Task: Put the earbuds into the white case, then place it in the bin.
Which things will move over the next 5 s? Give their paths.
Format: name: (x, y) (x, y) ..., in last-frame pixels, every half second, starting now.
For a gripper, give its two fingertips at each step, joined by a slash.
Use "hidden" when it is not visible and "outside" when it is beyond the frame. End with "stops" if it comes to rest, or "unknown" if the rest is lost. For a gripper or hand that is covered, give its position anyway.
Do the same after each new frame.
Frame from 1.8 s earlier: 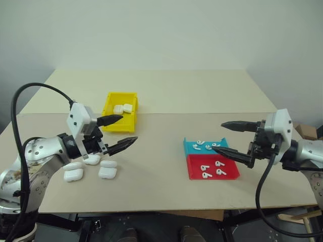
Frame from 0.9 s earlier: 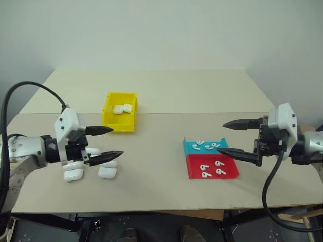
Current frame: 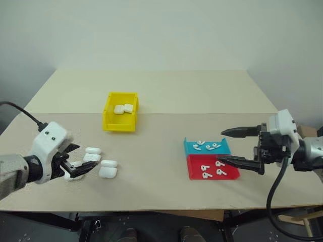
white earbud charging case: (73, 172) (73, 172) (76, 170) (78, 168) (79, 168) (85, 133) (114, 98) (133, 114) (152, 130) (148, 136) (144, 134)
white earbud: (206, 175) (206, 175) (209, 177) (210, 177) (210, 177) (212, 178) (213, 178) (211, 178) stops
white earbud: (196, 147) (196, 147) (198, 148) (201, 149) (201, 149) (202, 149) (203, 149) (202, 149) stops
left gripper: (81, 146)/(98, 162) (64, 162)/(77, 171) (66, 168)/(84, 176) (70, 165)/(91, 170) (71, 167)/(90, 171) (79, 135)/(98, 138) (111, 101)/(127, 107) (129, 114)/(144, 127) (147, 127)/(161, 148) (142, 132)/(157, 156) (138, 131)/(154, 155)
right gripper: (221, 133)/(216, 157) (217, 132)/(213, 155) (216, 131)/(212, 154) (214, 130)/(209, 153) (214, 131)/(209, 154) (212, 128)/(205, 151) (208, 125)/(200, 147) (210, 138)/(205, 160) (212, 151)/(210, 173) (211, 159)/(211, 176) (209, 163)/(209, 177)

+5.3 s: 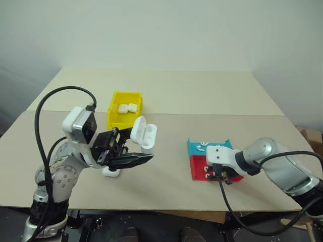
white earbud charging case: (145, 135) (145, 134) (146, 135) (146, 133) (151, 129) (157, 125) (164, 122) (167, 122) stops
white earbud: (209, 177) (209, 177) (209, 177) (204, 132) (192, 103) (178, 103) (174, 105) (175, 106) (174, 109) (173, 112) (172, 114)
left gripper: (138, 131)/(154, 156) (139, 130)/(155, 154) (140, 131)/(155, 156) (140, 129)/(156, 154) (145, 126)/(159, 150) (151, 123)/(165, 146) (159, 121)/(172, 142) (161, 121)/(174, 140) (164, 120)/(177, 138) stops
right gripper: (208, 169)/(207, 178) (207, 172)/(206, 181) (207, 174)/(206, 180) (201, 128)/(200, 133) (190, 98)/(188, 103) (176, 97)/(174, 102) (173, 98)/(171, 104) (174, 99)/(172, 104) (172, 102)/(170, 108) (172, 103)/(170, 113) (177, 102)/(174, 117)

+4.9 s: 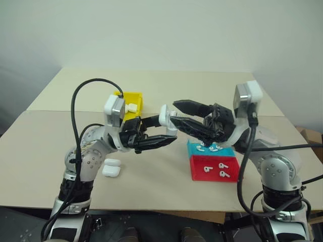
white earbud charging case: (169, 120) (166, 117) (163, 125) (161, 126) (161, 126) (161, 123) (161, 120) (170, 116) (171, 118) (171, 118) (171, 114)
white earbud: (173, 115) (170, 111) (166, 120) (165, 121) (165, 121) (165, 118) (165, 116) (173, 111) (174, 113) (173, 112) (174, 109)
white earbud: (200, 148) (200, 148) (200, 148) (200, 148) (200, 148) (201, 131) (203, 111) (181, 108) (176, 115) stops
left gripper: (165, 119)/(178, 137) (161, 116)/(175, 134) (158, 124)/(172, 142) (157, 124)/(171, 143) (157, 124)/(171, 143) (157, 122)/(170, 140) (157, 120)/(170, 137) (165, 116)/(177, 132) (167, 118)/(179, 135) (167, 117)/(178, 134) (168, 114)/(179, 130)
right gripper: (173, 103)/(170, 118) (196, 99)/(190, 115) (196, 133)/(195, 142) (197, 141)/(197, 149) (198, 144)/(197, 150) (200, 128)/(199, 133) (202, 108)/(200, 113) (180, 106)/(177, 110) (176, 112)/(173, 118) (176, 114)/(169, 133) (185, 123)/(183, 133)

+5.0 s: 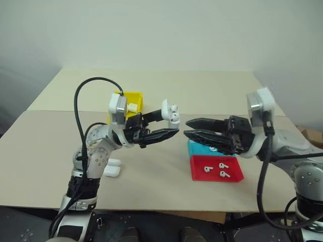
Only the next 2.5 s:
white earbud charging case: (171, 114) (186, 124) (188, 126) (158, 97) (129, 92) (129, 112)
white earbud: (174, 109) (189, 124) hidden hidden hidden hidden
white earbud: (175, 116) (190, 128) hidden hidden hidden hidden
left gripper: (168, 114)/(179, 130) (182, 121)/(192, 137) (184, 120)/(194, 135) (151, 96)/(167, 104) (124, 93)/(136, 96) (120, 102)/(140, 102)
right gripper: (185, 123)/(183, 133) (187, 103)/(186, 104) (177, 120)/(177, 123) (193, 109)/(192, 110) (188, 112)/(188, 114) (187, 111)/(187, 113)

